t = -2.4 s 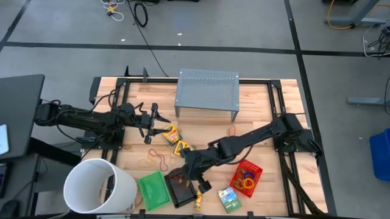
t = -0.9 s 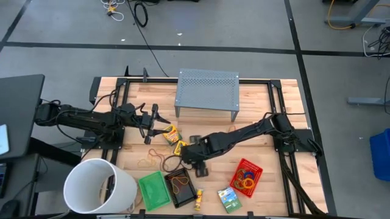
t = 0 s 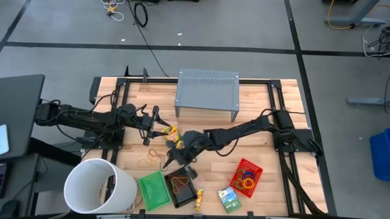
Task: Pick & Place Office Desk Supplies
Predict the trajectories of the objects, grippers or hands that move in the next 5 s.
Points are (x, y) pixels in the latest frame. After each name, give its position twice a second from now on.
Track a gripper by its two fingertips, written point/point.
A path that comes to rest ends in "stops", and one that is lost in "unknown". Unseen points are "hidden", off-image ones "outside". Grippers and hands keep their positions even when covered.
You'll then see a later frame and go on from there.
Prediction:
orange rubber band: (232, 132) hidden hidden hidden hidden hidden hidden (185, 179) (184, 181) (181, 184) (179, 186)
robot's right gripper: (169, 176)/(163, 167) (200, 142)/(200, 135) (221, 142)/(223, 137) (231, 139)/(233, 133) (231, 140)/(232, 134) (229, 139)/(229, 138) (206, 153)/(206, 153) (192, 173)/(192, 173) (189, 188)/(189, 188) (188, 187)/(185, 181) (192, 178)/(191, 169)

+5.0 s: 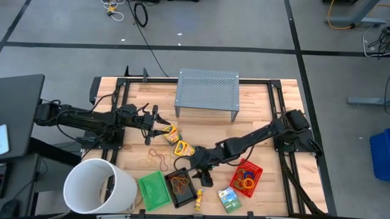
black plastic basket: (180, 187) (180, 187) (180, 187) (180, 188) (180, 189) (180, 189) (184, 188) (193, 187) (207, 174) (214, 165) (215, 162)
yellow glue stick: (199, 200) (199, 200) (199, 200) (199, 200) (199, 200) (199, 200) (200, 200) (207, 203) (210, 205) stops
orange rubber band: (179, 184) (179, 184) (179, 184) (178, 185) (179, 185) (179, 185) (180, 185) (190, 187) (206, 176) (213, 167) (215, 165)
orange rubber band: (179, 186) (179, 186) (179, 186) (178, 187) (179, 187) (179, 187) (181, 187) (192, 188) hidden hidden hidden
robot's right gripper: (192, 178)/(191, 169) (191, 181)/(192, 174) (191, 181)/(192, 174) (189, 183)/(190, 176) (189, 182)/(190, 175) (189, 180)/(191, 175) (189, 181)/(190, 176) (193, 178)/(193, 177) (205, 162)/(205, 162) (218, 144)/(218, 144) (211, 151)/(213, 144)

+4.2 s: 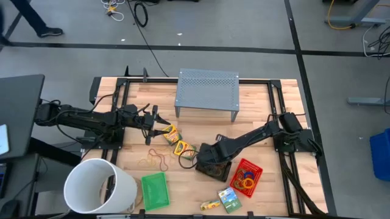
orange rubber band: (213, 168) (214, 166) (215, 164) stops
robot's left gripper: (171, 125)/(170, 132) (171, 124)/(170, 132) (171, 125)/(170, 132) (175, 134)/(173, 141) (170, 141)/(168, 148) (166, 144)/(164, 151) (167, 145)/(166, 151) (167, 145)/(167, 148) (169, 145)/(169, 145) (173, 148)/(173, 148) (172, 151)/(171, 156)
robot's right gripper: (213, 154)/(213, 154) (216, 148)/(217, 146) (209, 147)/(213, 138) (209, 138)/(212, 129) (221, 134)/(224, 124) (223, 137)/(226, 128) stops

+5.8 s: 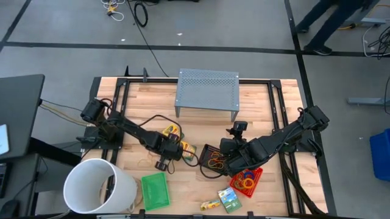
robot's left gripper: (173, 153)/(173, 153) (175, 149)/(175, 149) (183, 143)/(183, 143) (200, 145)/(200, 145) (209, 153)/(209, 153) (212, 156)/(212, 156) (213, 153)/(210, 159) (213, 147)/(208, 159) (222, 160)/(214, 172) (207, 146)/(204, 159) (207, 152)/(203, 164)
robot's right gripper: (224, 139)/(227, 129) (225, 140)/(227, 130) (223, 140)/(226, 131) (219, 144)/(221, 133) (219, 144)/(221, 133) (220, 143)/(222, 133) (220, 144)/(222, 134) (217, 146)/(219, 136) (213, 147)/(215, 137) (208, 145)/(210, 134) (194, 123)/(197, 112)

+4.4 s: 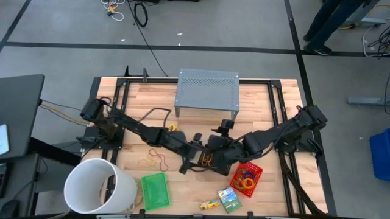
red rubber band: (159, 159) (159, 159) (159, 159) (159, 159) (159, 159) (159, 159) (159, 159) (162, 159) (169, 157) (177, 158) (190, 155)
robot's left gripper: (211, 149)/(206, 162) (207, 151)/(203, 163) (204, 149)/(200, 161) (186, 143)/(184, 154) (172, 148)/(170, 158) (165, 150)/(163, 159) (163, 154)/(162, 158) (164, 150)/(163, 155) (168, 152)/(168, 153) (180, 153)/(180, 153) (191, 151)/(191, 151)
robot's right gripper: (211, 146)/(213, 136) (197, 130)/(198, 119) (203, 108)/(207, 97) (205, 144)/(204, 133) (207, 149)/(206, 139) stops

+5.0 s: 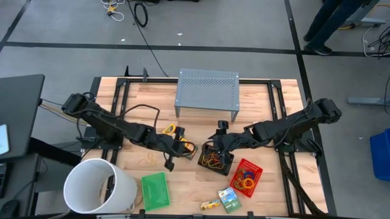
red rubber band: (190, 155) (204, 156) (211, 159) stops
robot's left gripper: (191, 151)/(191, 151) (200, 151)/(200, 151) (204, 151)/(204, 151) (185, 147)/(185, 149) (169, 145)/(170, 155) (160, 150)/(162, 160) (174, 156)/(174, 166) (200, 162)/(197, 174) (193, 154)/(189, 165) (174, 150)/(171, 158) (164, 156)/(162, 162)
robot's right gripper: (209, 149)/(208, 139) (209, 146)/(209, 136) (215, 138)/(216, 128) (214, 141)/(215, 131) (215, 143)/(215, 132) stops

